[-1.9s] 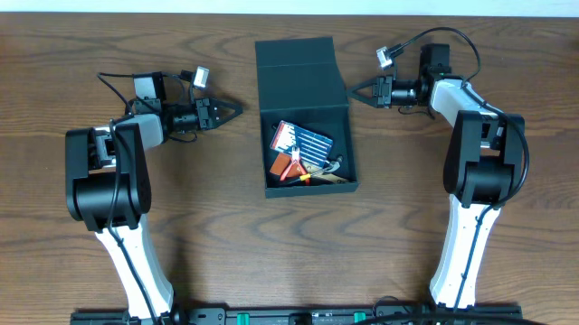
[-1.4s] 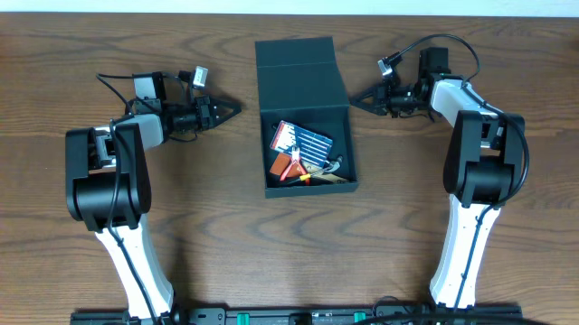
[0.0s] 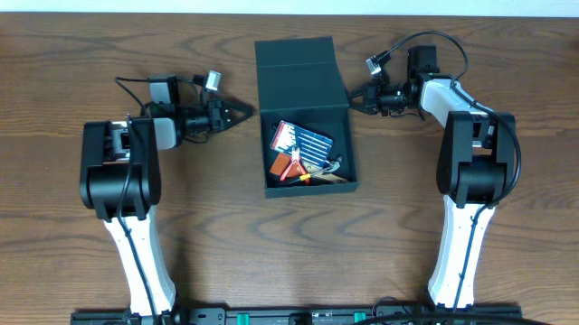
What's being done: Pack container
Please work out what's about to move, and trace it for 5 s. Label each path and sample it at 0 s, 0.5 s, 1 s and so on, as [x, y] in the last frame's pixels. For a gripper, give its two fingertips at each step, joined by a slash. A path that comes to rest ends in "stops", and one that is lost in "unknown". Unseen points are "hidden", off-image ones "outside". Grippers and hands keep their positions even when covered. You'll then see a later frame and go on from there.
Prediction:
dark green box with hinged lid: [305, 117] [304, 118] [303, 118] [303, 114] [302, 107] [304, 97] [305, 96] [305, 94] [304, 94] [305, 99] [306, 105]
robot's left gripper: [251, 112]/[251, 112] [254, 112]/[254, 112] [259, 109]/[259, 109] [260, 105]/[260, 105] [260, 99]/[260, 99] stops
robot's right gripper: [342, 101]/[342, 101] [334, 103]/[334, 103] [333, 103]/[333, 103] [332, 102]/[332, 102] [331, 97]/[331, 97] [330, 95]/[330, 95] [334, 89]/[334, 89] [342, 77]/[342, 77] [345, 50]/[345, 50] [340, 48]/[340, 48] [332, 51]/[332, 51]

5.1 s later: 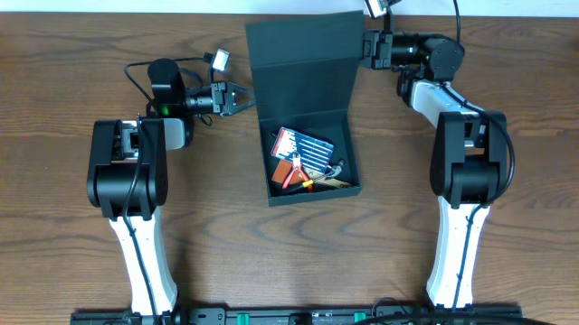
dark green box with hinged lid: [307, 107] [307, 107] [310, 140] [311, 157] stops
robot's left gripper: [261, 96]/[261, 96] [261, 88]/[261, 88] [284, 96]/[284, 96] [288, 98]/[288, 97] [256, 80]/[256, 79] [216, 70]/[215, 68] [202, 61]/[198, 53] [184, 7]/outside outside [184, 2]/outside [185, 3]/outside
robot's right gripper: [333, 51]/[333, 51] [334, 50]/[334, 50] [334, 50]/[334, 50] [335, 50]/[333, 50] [357, 42]/[350, 46] [375, 34]/[367, 45] [387, 30]/[379, 45] outside outside outside outside

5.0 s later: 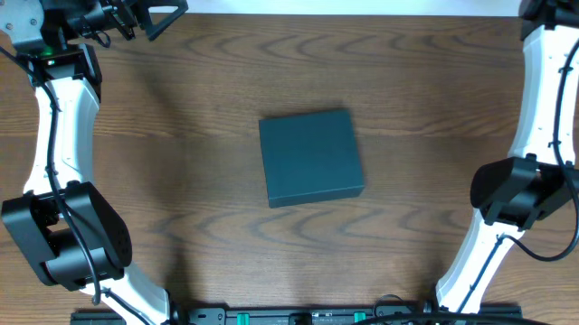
robot's left gripper: [185, 3]/outside [186, 4]/outside [206, 4]/outside [236, 11]/outside [236, 17]/outside [229, 30]/outside [227, 100]/[261, 83] [247, 101]/[288, 113] [288, 119]/[289, 119] [304, 142]/[305, 142] [301, 153]/[301, 154]

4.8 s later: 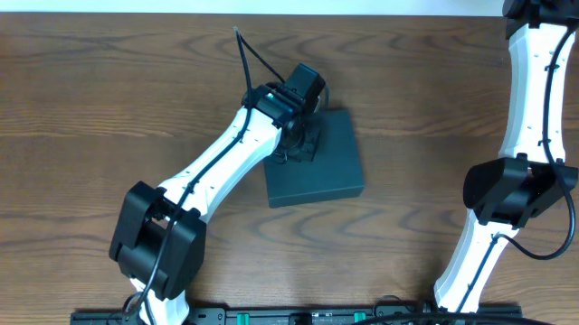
robot's left gripper: [300, 152]/[301, 152] [301, 152]/[302, 152] [269, 94]/[296, 97] [209, 36]/[261, 35] stops
robot's right gripper: outside outside outside outside outside outside outside outside outside [410, 44]/[479, 22] [417, 122]/[481, 108]

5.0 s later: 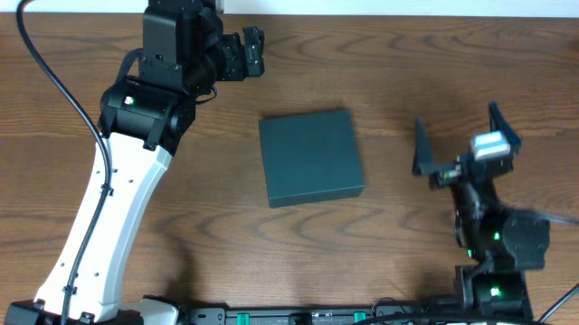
robot's left gripper: [209, 37]/[261, 36] [209, 36]/[261, 36] [209, 36]/[261, 36] [209, 37]/[261, 36] [209, 36]/[261, 36] [209, 36]/[261, 36] [209, 36]/[261, 36] [209, 37]/[261, 36] [209, 37]/[261, 36] outside outside
robot's right gripper: [417, 122]/[481, 108] [410, 163]/[468, 151] [412, 170]/[470, 160] [414, 173]/[472, 164] [428, 169]/[483, 171] [440, 168]/[491, 178] [427, 170]/[481, 173] [417, 179]/[468, 181] stops

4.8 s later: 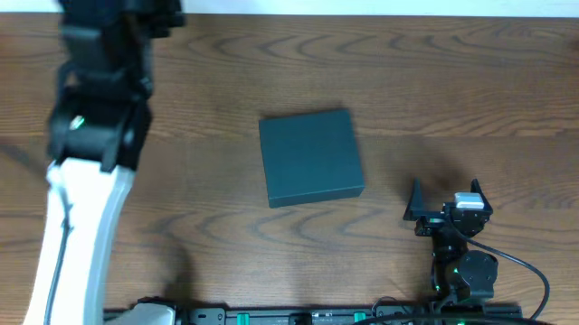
robot's left gripper: outside outside/[71, 34] [56, 157]/[121, 137] [110, 181]/[161, 169] [123, 189]/[169, 177] [129, 192]/[174, 180] [130, 190]/[176, 179] stops

